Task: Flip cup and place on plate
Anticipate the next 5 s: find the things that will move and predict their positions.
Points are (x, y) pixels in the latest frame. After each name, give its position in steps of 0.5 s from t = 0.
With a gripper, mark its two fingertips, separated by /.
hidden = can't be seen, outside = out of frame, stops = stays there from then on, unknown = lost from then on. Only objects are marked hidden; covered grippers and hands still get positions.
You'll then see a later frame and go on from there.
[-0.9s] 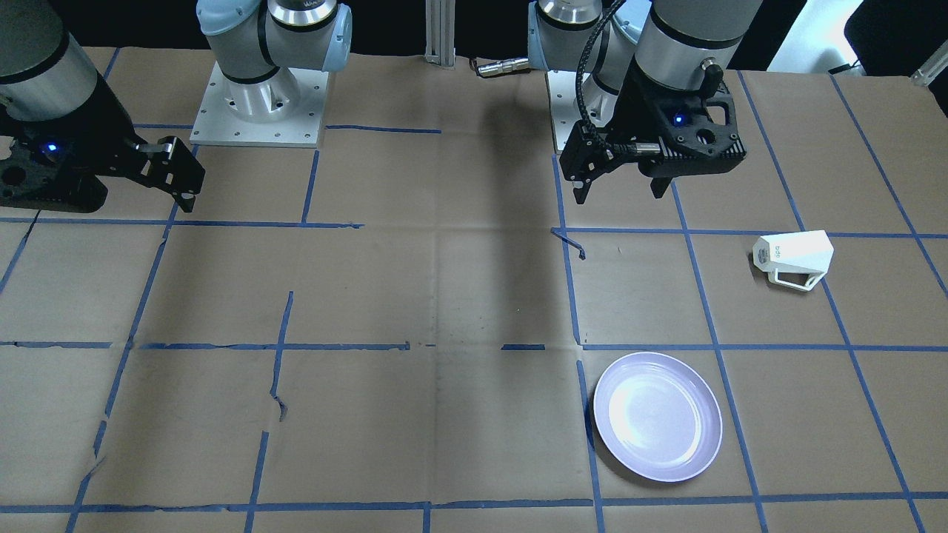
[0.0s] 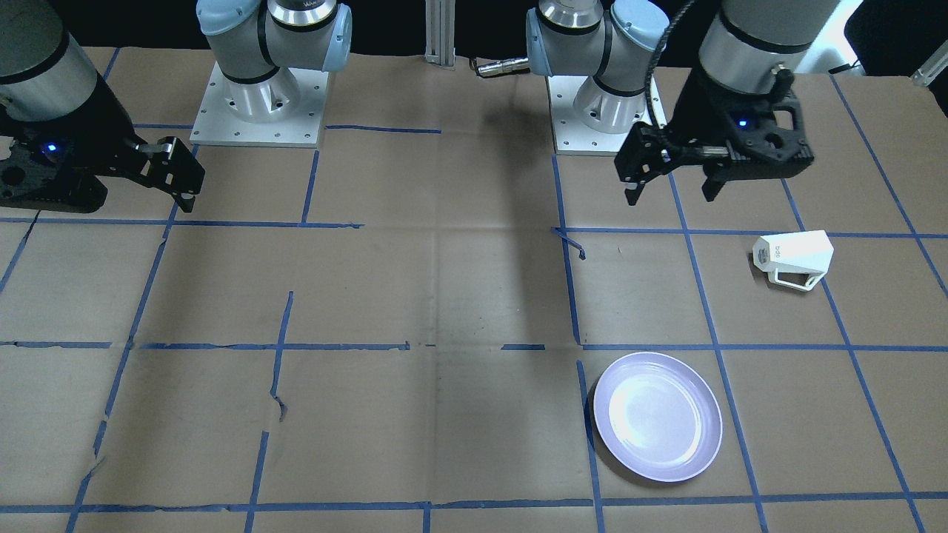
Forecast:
white faceted cup with handle: (792, 259) (792, 259) (792, 259) (792, 259) (792, 259) (792, 259) (792, 259) (792, 259) (792, 259) (794, 256) (811, 242)
robot's left gripper: (716, 196)/(645, 199) (871, 176)/(804, 172) outside/(924, 142) outside/(935, 148) (922, 199)/(892, 177) (868, 228)/(856, 201) (831, 245)/(832, 218) (814, 252)/(828, 225) (808, 252)/(826, 227) (811, 241)/(813, 238) (837, 217)/(838, 216)

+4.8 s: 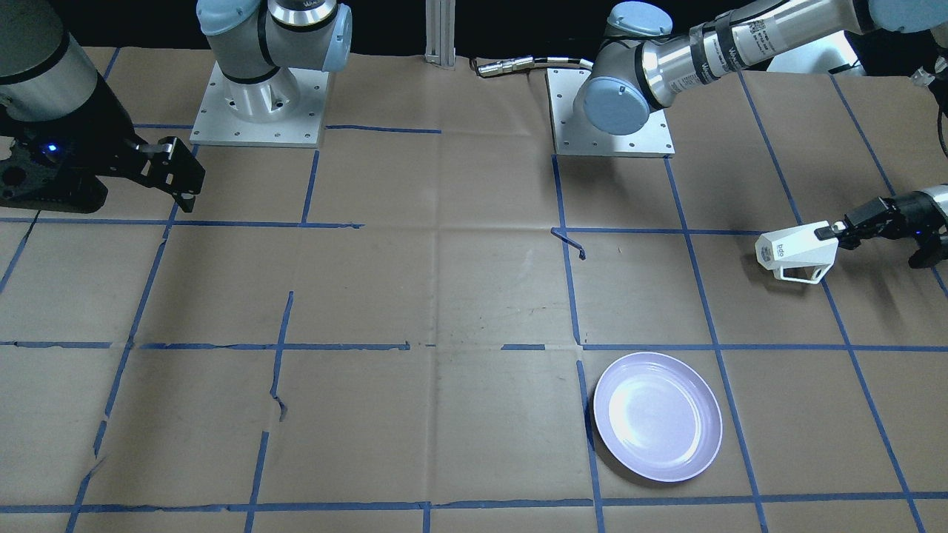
white faceted cup with handle: (797, 252) (830, 229) (864, 206) (858, 222) (813, 276) (754, 339) (708, 384) (690, 392) (673, 399) (664, 402) (664, 401)
robot's left gripper: (820, 232)/(820, 231) (871, 189)/(872, 188) (893, 167)/(894, 166) (882, 200)/(881, 200) (797, 255)/(794, 255) (716, 313)/(713, 313) (685, 381)/(682, 381) (661, 402)/(659, 402) (658, 400)/(642, 398) (694, 391)/(637, 384) (706, 292)/(637, 291)

